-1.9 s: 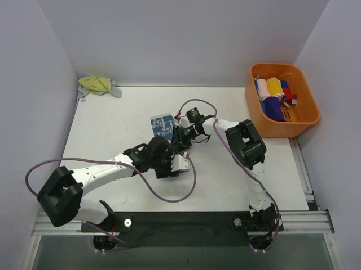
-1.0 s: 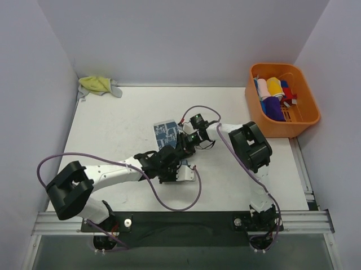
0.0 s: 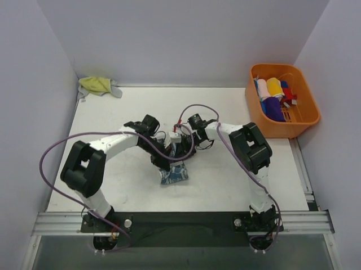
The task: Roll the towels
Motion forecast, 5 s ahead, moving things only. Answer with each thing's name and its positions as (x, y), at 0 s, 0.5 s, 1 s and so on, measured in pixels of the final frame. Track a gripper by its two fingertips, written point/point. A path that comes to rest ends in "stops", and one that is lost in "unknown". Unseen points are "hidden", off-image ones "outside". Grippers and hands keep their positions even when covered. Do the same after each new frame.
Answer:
robot's left gripper: (170, 169)/(170, 170) (168, 168)/(168, 169) (169, 165)/(170, 166) (170, 163)/(171, 164) (170, 160)/(170, 162) (167, 158)/(169, 161) (163, 163)/(164, 164) (151, 149)/(155, 159) (166, 167)/(166, 180) (167, 172)/(167, 172) (168, 172)/(168, 172)
robot's right gripper: (174, 161)/(177, 162) (175, 156)/(182, 157) (181, 159)/(189, 161) (179, 159)/(185, 162) (176, 159)/(182, 161) (179, 166)/(180, 166) (177, 166)/(179, 166) (176, 167)/(178, 167) (175, 167)/(176, 168) (178, 165)/(181, 166) (192, 155)/(198, 156)

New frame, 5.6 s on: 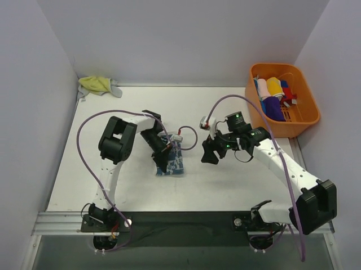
robot's left gripper: (166, 172)/(166, 172) (166, 171)/(166, 171) (164, 169)/(164, 169) (160, 167)/(160, 167) (130, 149)/(132, 151) (148, 161)/(149, 175) (162, 169)/(160, 177) (164, 172)/(163, 174) (162, 165)/(162, 166) stops
robot's right gripper: (201, 161)/(206, 151) (175, 175)/(176, 160) (171, 173)/(171, 166) (169, 173)/(169, 170) (169, 176)/(169, 174) (167, 176)/(168, 175) (167, 176)/(168, 176) (174, 163)/(177, 161) (191, 154)/(196, 148) (175, 172)/(177, 160) (169, 169)/(169, 163)

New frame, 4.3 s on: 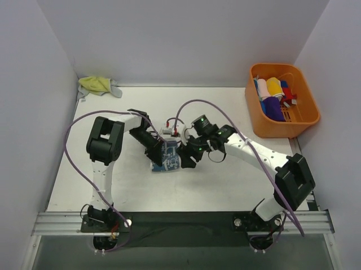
blue patterned towel: (166, 156) (165, 158) (164, 159) (163, 162) (166, 171) (168, 174) (170, 170) (169, 164) stops
robot's left gripper: (162, 165)/(162, 165) (162, 165)/(162, 166) (158, 164)/(158, 165) (126, 147)/(128, 152) (147, 170)/(146, 184) (162, 177)/(161, 181) (165, 172)/(164, 175) (165, 163)/(165, 164) (165, 163)/(165, 163) (163, 162)/(163, 163) (158, 159)/(159, 160)
robot's right gripper: (182, 166)/(186, 156) (169, 174)/(170, 160) (167, 168)/(167, 165) (167, 169)/(167, 168) (168, 180)/(168, 179) (170, 179)/(171, 179) (182, 155)/(187, 152) (188, 157)/(193, 149) (170, 174)/(171, 158) (170, 168)/(170, 161) (168, 166)/(168, 163)

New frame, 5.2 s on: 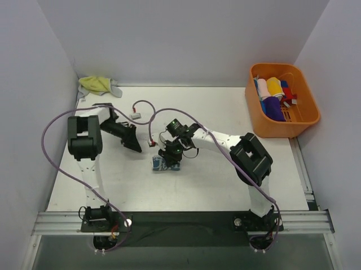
blue patterned towel: (166, 163) (167, 170) (169, 173) (170, 170) (172, 165) (172, 165) hidden hidden hidden hidden hidden
robot's left gripper: (141, 149)/(142, 151) (137, 152)/(140, 163) (163, 163)/(160, 177) (167, 166)/(166, 170) (168, 162)/(168, 165) (168, 163)/(168, 165) (168, 165)/(168, 167) (168, 165)/(168, 166) (167, 164)/(167, 166) (167, 164)/(167, 166) (165, 164)/(165, 166)
robot's right gripper: (167, 167)/(168, 164) (167, 171)/(168, 171) (168, 171)/(169, 172) (173, 164)/(176, 164) (202, 141)/(205, 138) (195, 180)/(195, 174) (174, 173)/(175, 163) (173, 171)/(174, 158) (172, 172)/(173, 155) (172, 171)/(172, 161) (171, 173)/(171, 167)

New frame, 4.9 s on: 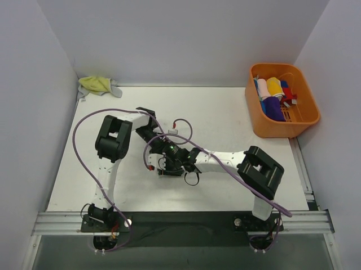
blue patterned towel: hidden (178, 173) (209, 146) (256, 104) (287, 89) (290, 97) (292, 106) (292, 111) (291, 111) (291, 111) hidden
robot's left gripper: (166, 165)/(166, 167) (147, 144)/(150, 150) (125, 113)/(136, 126) (136, 115)/(147, 129) (134, 110)/(147, 121) (131, 109)/(145, 117) (127, 101)/(141, 107) (128, 98)/(141, 105) (128, 98)/(141, 105) (125, 98)/(138, 104) (108, 97)/(124, 99)
robot's right gripper: (171, 172)/(171, 166) (178, 179)/(179, 173) (203, 151)/(206, 146) (265, 98)/(271, 97) (283, 91)/(289, 91) (289, 99)/(295, 98) (289, 106)/(295, 105) (287, 113)/(292, 112) (284, 115)/(297, 112) (285, 104)/(305, 101) (278, 91)/(302, 85)

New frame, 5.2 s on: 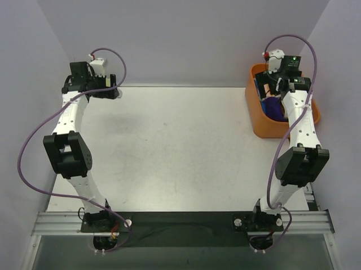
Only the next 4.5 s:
yellow-green and grey towel: (98, 87) (98, 87) (98, 87) (98, 87) (98, 87) (99, 87) (102, 88) (176, 125) (145, 179) (137, 165)
robot's left gripper: (102, 91)/(118, 94) (96, 88)/(111, 90) (106, 96)/(115, 95) (117, 87)/(117, 87) (121, 86)/(132, 86) (106, 84)/(118, 81) (121, 90)/(121, 90) (168, 138)/(168, 138) (129, 143)/(129, 143) (115, 132)/(115, 132)
robot's right gripper: (263, 92)/(286, 85) (228, 117)/(246, 107) (229, 120)/(247, 110) (232, 123)/(249, 112) (232, 123)/(249, 112) (232, 121)/(249, 110) (233, 121)/(251, 110) (232, 118)/(249, 111) (221, 133)/(231, 129) (208, 150)/(216, 146)

